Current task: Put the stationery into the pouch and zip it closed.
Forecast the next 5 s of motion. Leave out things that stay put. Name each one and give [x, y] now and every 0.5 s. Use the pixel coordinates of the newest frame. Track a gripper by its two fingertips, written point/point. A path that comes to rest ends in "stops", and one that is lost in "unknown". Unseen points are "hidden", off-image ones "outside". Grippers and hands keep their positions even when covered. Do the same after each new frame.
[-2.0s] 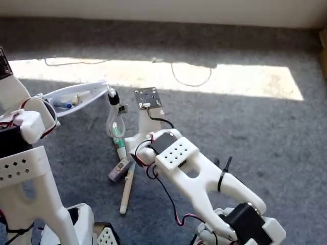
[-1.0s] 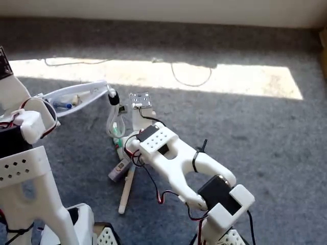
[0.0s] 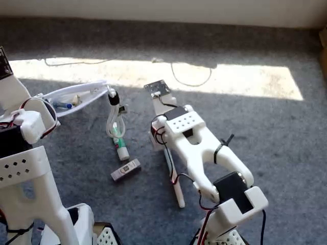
translucent zipper pouch: [75, 100] [75, 100] [82, 99] [104, 99] [123, 101] [123, 101] [125, 104] [125, 104] [125, 104] [125, 104] [110, 102]
beige pen: [173, 178] [175, 179] [178, 177] [183, 163] [182, 139] [162, 119] [141, 91] [131, 84] [129, 100] [128, 103] [128, 105]
left gripper: [46, 108]/[49, 106] [46, 108]/[49, 106] [53, 106]/[55, 104] [71, 102]/[74, 100] [89, 101]/[91, 99] [89, 101]/[91, 99] [91, 103]/[93, 101] [91, 103]/[93, 101] [91, 103]/[93, 101] [90, 103]/[93, 101] [77, 104]/[79, 102]
right gripper: [164, 156]/[174, 151] [166, 158]/[174, 155] [169, 155]/[177, 153] [175, 138]/[184, 135] [175, 112]/[186, 108] [155, 95]/[168, 91] [137, 70]/[155, 65] [124, 68]/[139, 61] [121, 90]/[131, 83] [125, 98]/[137, 86] [130, 108]/[143, 95]

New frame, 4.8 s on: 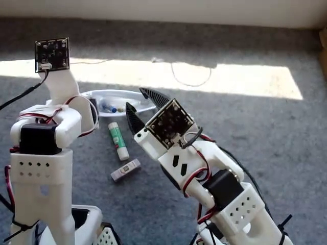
translucent zipper pouch: [124, 104] [89, 100] [61, 100] [56, 101] stops
lilac rectangular eraser: [126, 170] [126, 170] [126, 170] [126, 170] [125, 169] [123, 168] [131, 178] [132, 179] [132, 180] [133, 179] [137, 179]
left gripper: [89, 103]/[92, 101] [58, 105]/[61, 103] [33, 110]/[35, 108] stops
right gripper: [127, 103]/[140, 88] [134, 117]/[147, 106] [131, 142]/[146, 133] [126, 163]/[142, 156] [125, 167]/[141, 161] [124, 168]/[141, 164] [129, 170]/[143, 171] [130, 171]/[144, 173] [129, 173]/[141, 175] [131, 172]/[141, 174] [133, 171]/[143, 172]

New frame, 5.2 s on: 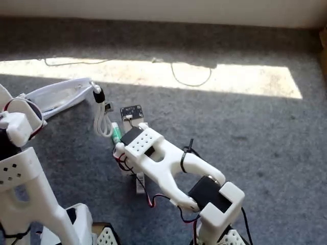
translucent zipper pouch: [59, 99] [75, 99] [92, 98] [109, 97] [109, 98] [110, 99] [112, 102] [114, 106] [105, 103] [81, 98] [52, 102]
lilac rectangular eraser: [140, 179] [136, 153] [132, 127] [128, 101] [117, 98] [112, 97] [117, 102] [123, 107] [124, 107] hidden hidden
left gripper: [32, 109]/[35, 107] [47, 105]/[49, 103] [61, 102]/[64, 100] [76, 99]/[78, 96] [76, 99]/[78, 97] [77, 99]/[80, 97] [79, 100]/[82, 98] [81, 100]/[84, 98] [72, 101]/[75, 99] [49, 104]/[52, 102] [24, 110]/[27, 108]
right gripper: [135, 171]/[145, 170] [130, 147]/[142, 144] [124, 123]/[138, 118] [119, 100]/[135, 92] [107, 97]/[119, 87] [102, 95]/[112, 84] [108, 100]/[116, 90] [114, 109]/[123, 95] [120, 113]/[131, 96] [129, 121]/[142, 106] [117, 143]/[134, 129]

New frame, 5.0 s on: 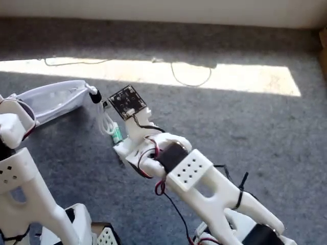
translucent zipper pouch: [52, 102] [48, 103] [48, 103] [48, 103] [48, 103] [48, 103] [48, 103] [48, 103] [55, 102] [94, 99] [122, 99]
green and white glue stick: [119, 141] [119, 141] hidden hidden hidden hidden hidden [152, 157] [155, 156] [155, 137] [155, 122]
left gripper: [24, 110]/[27, 108] [19, 112]/[22, 110] [19, 112]/[22, 110] [19, 112]/[22, 110] [19, 112]/[22, 110] [19, 112]/[22, 110] [19, 112]/[22, 110] [19, 112]/[22, 110] [26, 111]/[29, 109] [62, 103]/[64, 101] [88, 99]/[91, 96]
right gripper: [117, 143]/[134, 129] [114, 148]/[129, 137] [119, 151]/[133, 140] [129, 152]/[143, 142] [139, 153]/[152, 143] [149, 154]/[161, 145] [142, 149]/[156, 140] [141, 150]/[153, 143] [144, 148]/[155, 142] [144, 128]/[156, 121] [145, 108]/[160, 101]

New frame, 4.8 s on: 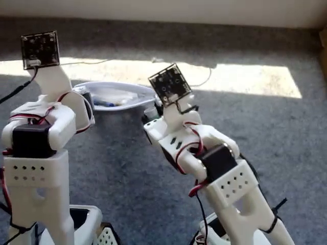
translucent zipper pouch: [117, 97] [129, 102] [129, 104] [129, 102] [129, 103] [129, 104] [129, 104] [129, 104] [128, 104] [127, 107] [129, 112]
green and white glue stick: [154, 126] [156, 115] [136, 100] [127, 101] [126, 95] [121, 96] [124, 104] [127, 109] [128, 109] [129, 108] [131, 116]
left gripper: [83, 97]/[85, 95] [97, 100]/[100, 98] stops
right gripper: [145, 117]/[157, 109] [146, 94]/[164, 89] [131, 77]/[149, 73] [122, 84]/[137, 76] [121, 81]/[135, 73] [116, 81]/[130, 74] [115, 84]/[132, 72] [121, 90]/[137, 79] [132, 100]/[135, 99] [138, 97]/[141, 95] [146, 115]/[149, 113]

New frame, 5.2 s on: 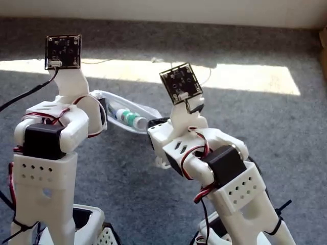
translucent zipper pouch: [130, 114] [130, 115] [131, 115] [131, 115] [129, 111] [128, 108] [126, 105] stops
green and white glue stick: [131, 119] [131, 119] [131, 118] [130, 117] [127, 112] [124, 108] [122, 104] stops
right gripper: [149, 122]/[152, 120] [141, 123]/[144, 120] [133, 123]/[136, 120] [129, 123]/[132, 120] [140, 122]/[143, 120] [152, 122]/[155, 120] [163, 122]/[166, 121] [171, 130]/[174, 128] [171, 132]/[180, 126] [163, 130]/[183, 118] [158, 128]/[186, 112]

